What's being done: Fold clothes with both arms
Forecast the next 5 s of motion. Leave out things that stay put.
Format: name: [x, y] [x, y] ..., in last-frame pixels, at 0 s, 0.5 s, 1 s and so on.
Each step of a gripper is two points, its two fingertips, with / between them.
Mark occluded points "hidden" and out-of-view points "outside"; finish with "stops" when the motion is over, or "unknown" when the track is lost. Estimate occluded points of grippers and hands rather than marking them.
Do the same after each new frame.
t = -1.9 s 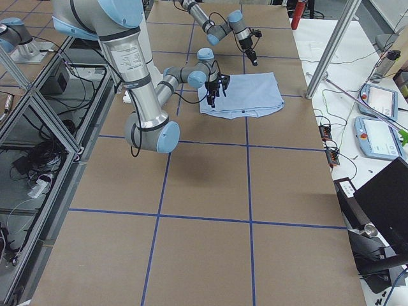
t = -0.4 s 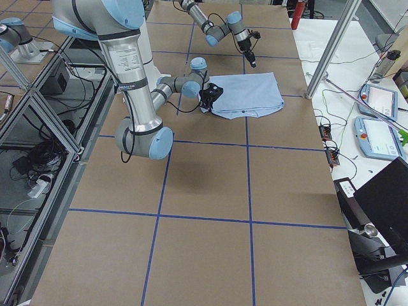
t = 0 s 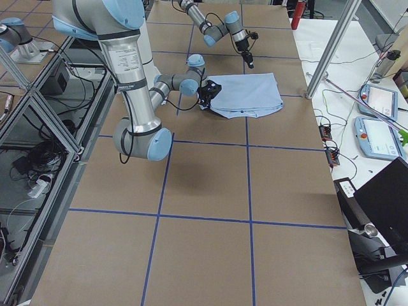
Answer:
light blue shirt: [240, 95] [237, 96] [234, 98] [233, 98] [233, 98] [232, 98] [229, 97] [226, 96] [226, 96] [229, 96] [233, 96]
robot's left gripper: [250, 68]/[252, 69] [226, 71]/[229, 72] [206, 73]/[209, 74] [193, 75]/[196, 76] [188, 76]/[190, 78] [187, 77]/[190, 78] [188, 77]/[188, 77] [182, 64]/[182, 64] [193, 53]/[193, 53] [216, 56]/[216, 56] [247, 63]/[247, 63]
robot's right gripper: [209, 107]/[209, 107] [198, 102]/[198, 103] [196, 101]/[196, 102] [196, 102]/[195, 102] [196, 101]/[195, 102] [196, 102]/[195, 102] [196, 102]/[195, 102] [194, 96]/[194, 97] [204, 86]/[204, 87] [226, 89]/[226, 90] [250, 97]/[249, 98]

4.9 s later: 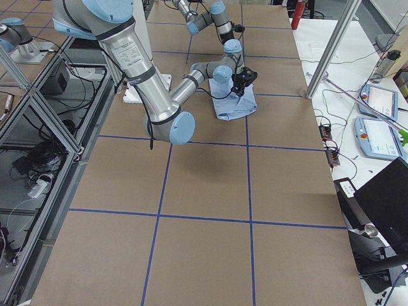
robot's left gripper: [237, 63]/[237, 63] [262, 59]/[266, 60] [255, 52]/[260, 53] [252, 31]/[252, 34] outside/[254, 2] outside outside outside outside outside outside
robot's right gripper: [243, 95]/[243, 95] [267, 97]/[264, 102] [269, 92]/[262, 104] [272, 127]/[269, 142] [278, 169]/[279, 189] [266, 174]/[268, 198] [236, 183]/[238, 206] [230, 187]/[231, 209] [229, 187]/[231, 208] [230, 185]/[232, 205] [230, 181]/[233, 202]

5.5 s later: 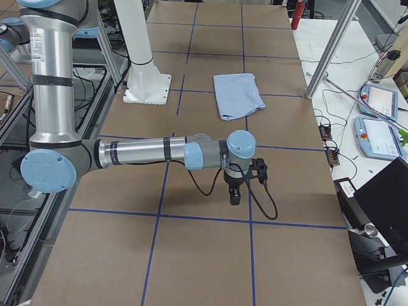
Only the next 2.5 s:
robot's right gripper: [230, 181]/[233, 202] [224, 187]/[226, 208] [220, 195]/[221, 216] stops

